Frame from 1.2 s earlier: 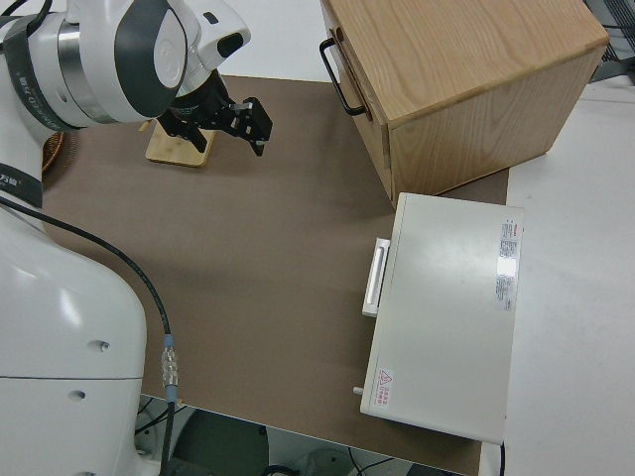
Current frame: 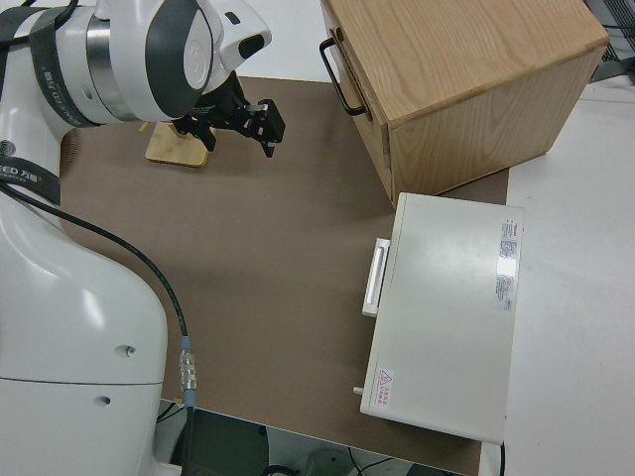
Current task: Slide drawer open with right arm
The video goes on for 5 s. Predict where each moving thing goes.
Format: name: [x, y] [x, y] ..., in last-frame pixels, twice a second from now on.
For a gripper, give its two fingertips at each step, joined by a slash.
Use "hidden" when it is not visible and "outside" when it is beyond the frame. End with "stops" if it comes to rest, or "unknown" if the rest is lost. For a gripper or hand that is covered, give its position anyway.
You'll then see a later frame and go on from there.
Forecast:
wooden drawer with black handle: [416, 62] [416, 62] [416, 62] [416, 62] [416, 62] [416, 62] [416, 62] [416, 63] [415, 63] [414, 63] [397, 70]
black robot gripper: [211, 150]/[269, 156] [223, 140]/[277, 138] [235, 131]/[284, 120] [248, 119]/[290, 98] [266, 97]/[288, 63] [284, 81]/[290, 36] [307, 85]/[305, 44] [325, 86]/[318, 51] [331, 80]/[326, 56] [337, 75]/[334, 61] [324, 79]/[321, 71]

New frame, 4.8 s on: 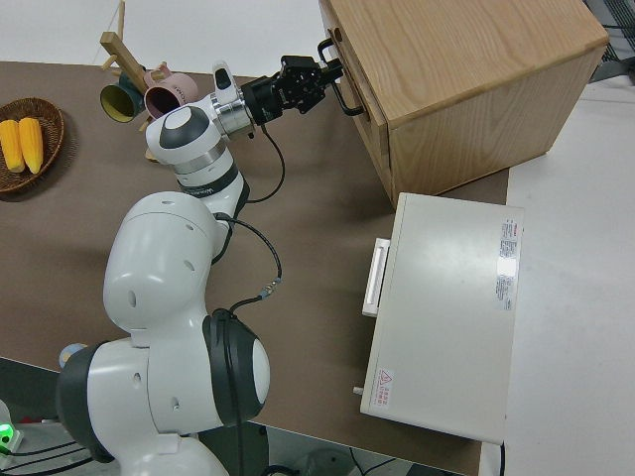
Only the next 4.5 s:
wooden drawer with black handle: [414, 63] [371, 81] [329, 98] [300, 110] [297, 111] stops
black robot gripper: [341, 72]/[338, 63] [299, 90]/[296, 81] [256, 107]/[253, 99] [226, 121]/[222, 109] [222, 128]/[215, 101] [215, 137]/[205, 99] [192, 150]/[183, 120] [151, 166]/[167, 146] [167, 160]/[200, 149] [196, 148]/[245, 148]

